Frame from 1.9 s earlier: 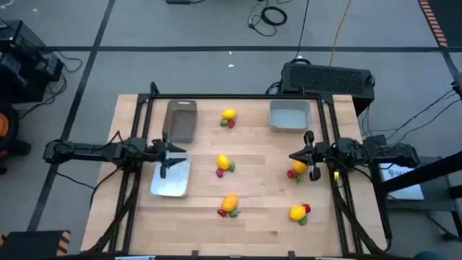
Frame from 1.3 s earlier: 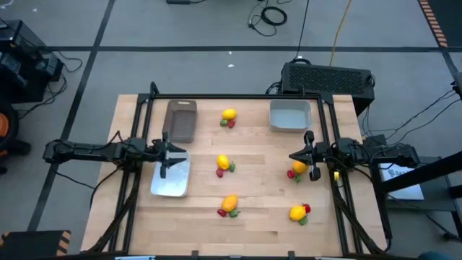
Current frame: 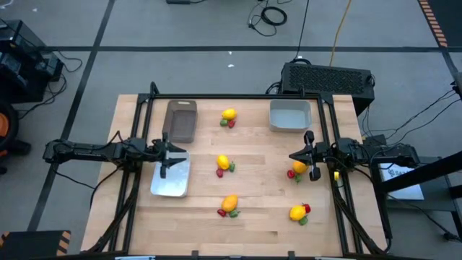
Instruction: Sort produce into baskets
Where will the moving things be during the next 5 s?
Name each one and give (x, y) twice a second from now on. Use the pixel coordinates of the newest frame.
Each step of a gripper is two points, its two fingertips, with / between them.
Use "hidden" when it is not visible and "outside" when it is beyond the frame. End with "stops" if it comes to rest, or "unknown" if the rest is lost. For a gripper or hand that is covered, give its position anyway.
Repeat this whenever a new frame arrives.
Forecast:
robot's left gripper: (187, 152)/(187, 160) (187, 152)/(187, 160) (187, 152)/(187, 160) (187, 152)/(187, 160) (186, 146)/(187, 154) (184, 138)/(185, 146) (206, 141)/(206, 150) (228, 148)/(226, 161) (228, 151)/(226, 165) (227, 156)/(225, 169) (227, 156)/(224, 168)
robot's right gripper: (289, 156)/(289, 156) (289, 156)/(289, 156) (289, 156)/(289, 156) (289, 156)/(289, 156) (289, 154)/(289, 154) (287, 147)/(288, 146) (281, 147)/(282, 143) (275, 162)/(275, 153) (250, 174)/(249, 165) (245, 175)/(244, 166) (246, 175)/(245, 166)

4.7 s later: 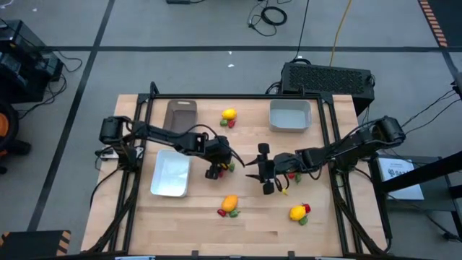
yellow lemon: (222, 162) (222, 162) (222, 162) (221, 162) (220, 160) (218, 150) hidden hidden hidden hidden hidden
robot's left gripper: (228, 155)/(225, 168) (226, 155)/(223, 168) (224, 156)/(221, 168) (225, 157)/(222, 169) (225, 159)/(223, 168) (223, 147)/(222, 157) (193, 119)/(198, 128) (180, 112)/(186, 120) (180, 111)/(188, 122) (202, 115)/(208, 127) (225, 107)/(230, 120)

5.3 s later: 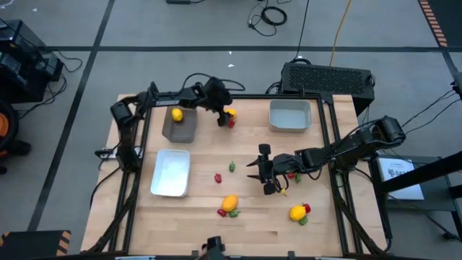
yellow lemon: (229, 114) (229, 114) (229, 114) (229, 114) (222, 113) (202, 113) (188, 116) (188, 117) (187, 120) hidden (186, 123)
robot's left gripper: (230, 106)/(233, 117) (230, 109)/(233, 120) (227, 111)/(231, 122) (227, 112)/(230, 122) (225, 111)/(228, 118) (196, 112)/(200, 120) (183, 111)/(188, 119) (182, 107)/(190, 114) (181, 106)/(190, 115) (192, 117)/(199, 127) (218, 142)/(219, 155)

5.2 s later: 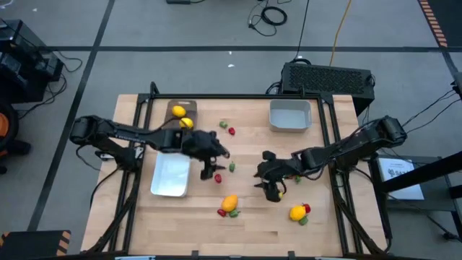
robot's left gripper: (227, 154)/(226, 168) (244, 151)/(243, 167) (251, 140)/(252, 155) (253, 133)/(254, 148) (251, 136)/(251, 150) (248, 135)/(248, 150) (224, 119)/(228, 133) (193, 104)/(203, 115) (149, 96)/(163, 99) (139, 95)/(153, 97) (132, 94)/(146, 96)
robot's right gripper: (255, 186)/(255, 178) (301, 181)/(302, 172) (308, 173)/(306, 164) (310, 171)/(304, 159) (305, 168)/(300, 156) (299, 170)/(294, 159) (297, 164)/(293, 155) (256, 146)/(255, 136) (209, 124)/(212, 114) (181, 120)/(185, 111) (180, 108)/(187, 99)

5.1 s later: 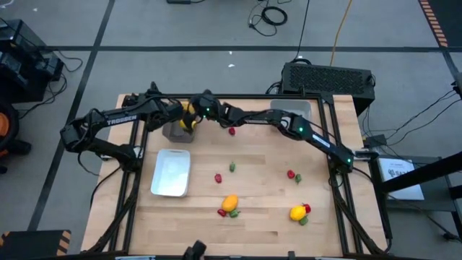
orange mango: (189, 110) (188, 119) (187, 119) (187, 120) hidden hidden (187, 120) stops
yellow lemon: (297, 212) (297, 212) (297, 212) (297, 212) hidden hidden hidden hidden hidden hidden (250, 204)
small green pepper: (303, 220) (303, 220) (303, 220) (303, 220) hidden hidden hidden hidden hidden (334, 230) (335, 230)
robot's left gripper: (132, 93)/(146, 96) (133, 93)/(146, 96) (154, 94)/(165, 101) (197, 106)/(205, 117) (222, 157)/(220, 172) (241, 183)/(237, 198) (248, 188)/(243, 203) (248, 187)/(243, 202) (248, 187)/(243, 202) (246, 189)/(241, 204) (246, 194)/(240, 209)
robot's right gripper: (181, 107)/(189, 98) (184, 108)/(192, 97) (238, 129)/(243, 115) (256, 163)/(258, 146) (289, 180)/(297, 165) (300, 221)/(300, 203) (305, 220)/(300, 203) (301, 219)/(295, 203) (298, 216)/(293, 203) (292, 214)/(289, 204) (261, 213)/(259, 203)

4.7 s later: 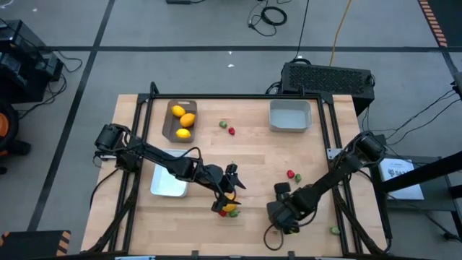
yellow lemon: hidden (250, 204) (243, 203) (241, 201) (239, 199) hidden hidden hidden (176, 118) (174, 124) hidden
robot's left gripper: (246, 189)/(241, 204) (245, 198)/(238, 214) (247, 203)/(239, 216) (246, 196)/(239, 208) (245, 197)/(240, 206) (240, 190)/(235, 199) (209, 149)/(206, 159) (175, 115)/(178, 125) (169, 115)/(174, 126) (182, 111)/(187, 123) (216, 131)/(215, 145)
robot's right gripper: (280, 215)/(278, 205) (250, 209)/(248, 198) (244, 209)/(242, 198) (239, 204)/(237, 194) (238, 203)/(237, 192) (244, 196)/(244, 184) (255, 183)/(257, 170) (255, 190)/(258, 177) (263, 202)/(265, 189) (291, 217)/(295, 205) (313, 227)/(319, 215)

